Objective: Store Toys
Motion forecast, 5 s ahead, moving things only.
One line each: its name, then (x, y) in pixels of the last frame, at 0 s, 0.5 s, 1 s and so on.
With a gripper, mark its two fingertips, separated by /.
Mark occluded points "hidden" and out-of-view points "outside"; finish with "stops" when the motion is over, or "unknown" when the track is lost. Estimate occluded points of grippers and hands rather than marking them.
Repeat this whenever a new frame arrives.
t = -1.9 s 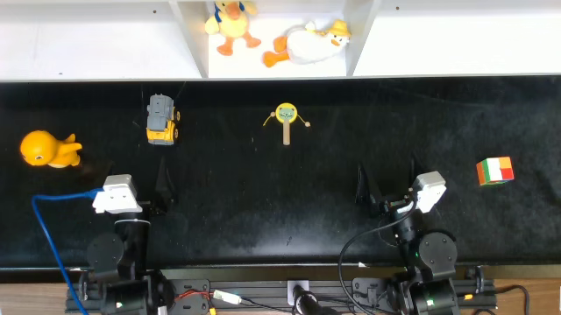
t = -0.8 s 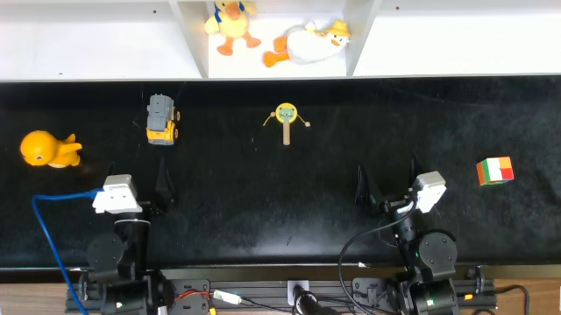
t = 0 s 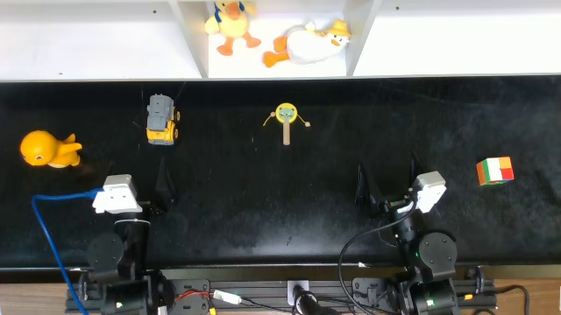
orange dinosaur toy: (49, 150) (49, 150) (49, 150) (49, 150) (49, 150) (49, 150) (47, 148) (41, 143) (47, 94) (46, 53) (52, 45)
robot's left gripper: (115, 164)/(161, 160) (82, 170)/(133, 157) (12, 145)/(71, 123) outside/(25, 146) (14, 166)/(62, 151) (7, 166)/(54, 153) (19, 153)/(55, 146) (29, 144)/(40, 142) (36, 94)/(44, 93) (35, 55)/(42, 54) (46, 51)/(52, 50)

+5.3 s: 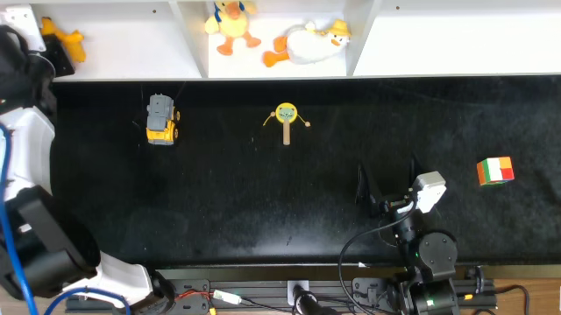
robot's left gripper: (48, 41)/(53, 40) (44, 38)/(66, 35) (38, 42)/(77, 36) (31, 39)/(78, 32) (27, 47)/(76, 39) (30, 85)/(82, 75) (101, 107)/(149, 108) (120, 122)/(163, 122) (143, 117)/(183, 120) (147, 117)/(179, 120) (150, 116)/(170, 117)

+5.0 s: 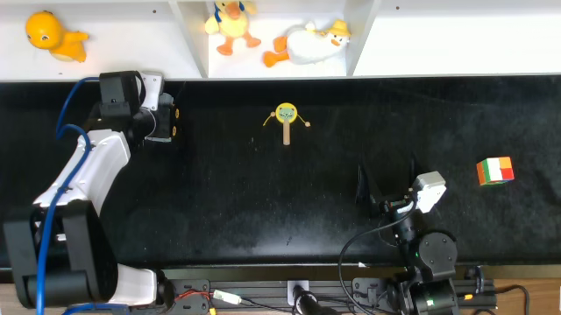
yellow and grey toy truck: (161, 118) (153, 109) (141, 79) (144, 58) (148, 51) (149, 47) stops
robot's left gripper: (150, 116)/(170, 117) (146, 119)/(166, 120) (125, 73)/(148, 74) (128, 52)/(151, 51) (135, 48)/(157, 48) (130, 47)/(165, 47) (128, 51)/(171, 50) (118, 79)/(165, 79) (107, 128)/(159, 128) (115, 140)/(164, 139) (102, 130)/(154, 128)

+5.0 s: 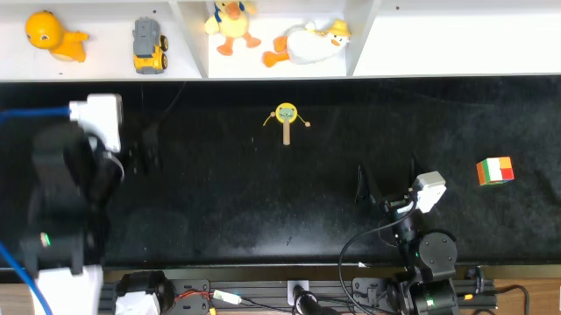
robot's left gripper: (102, 130)/(154, 128) (118, 166)/(163, 160) stops
robot's right gripper: (362, 164)/(405, 156) (362, 164)/(405, 156) (362, 164)/(405, 156) (362, 164)/(405, 156) (362, 164)/(405, 156) (362, 164)/(405, 156) (363, 164)/(406, 155) (352, 173)/(390, 162) (348, 138)/(393, 128) (289, 131)/(331, 112) (262, 141)/(301, 128)

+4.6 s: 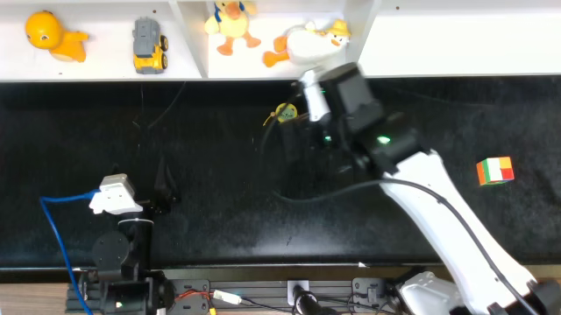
yellow rattle drum: (287, 120) (287, 120) (287, 120) (287, 120) (286, 122) (286, 124) (293, 126) (329, 128) (386, 109) (409, 76) (400, 48)
robot's right gripper: (280, 138)/(320, 118) (261, 141)/(299, 129) (270, 141)/(306, 134) (268, 147)/(302, 139) (276, 142)/(296, 138) (286, 143)/(290, 142) (296, 161)/(296, 161) (313, 160)/(313, 160) (391, 148)/(391, 148) (403, 101)/(403, 101) (398, 69)/(398, 69)

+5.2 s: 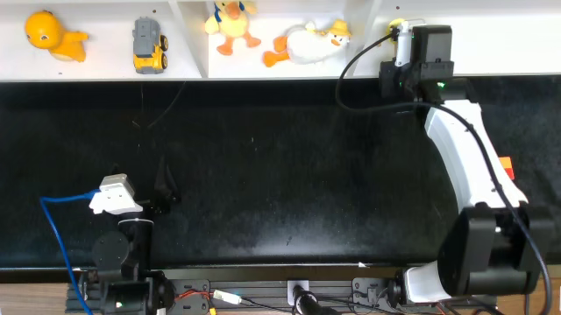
yellow rattle drum: (396, 38) (391, 31) (386, 33) stops
robot's right gripper: (395, 69)/(395, 69) (390, 61)/(390, 61) (375, 65)/(407, 59) (385, 75)/(431, 79) (449, 116)/(479, 156) (514, 149)/(523, 196) (502, 155)/(519, 197) (498, 155)/(515, 193) (489, 152)/(505, 186) (481, 149)/(499, 182) (478, 154)/(497, 187)

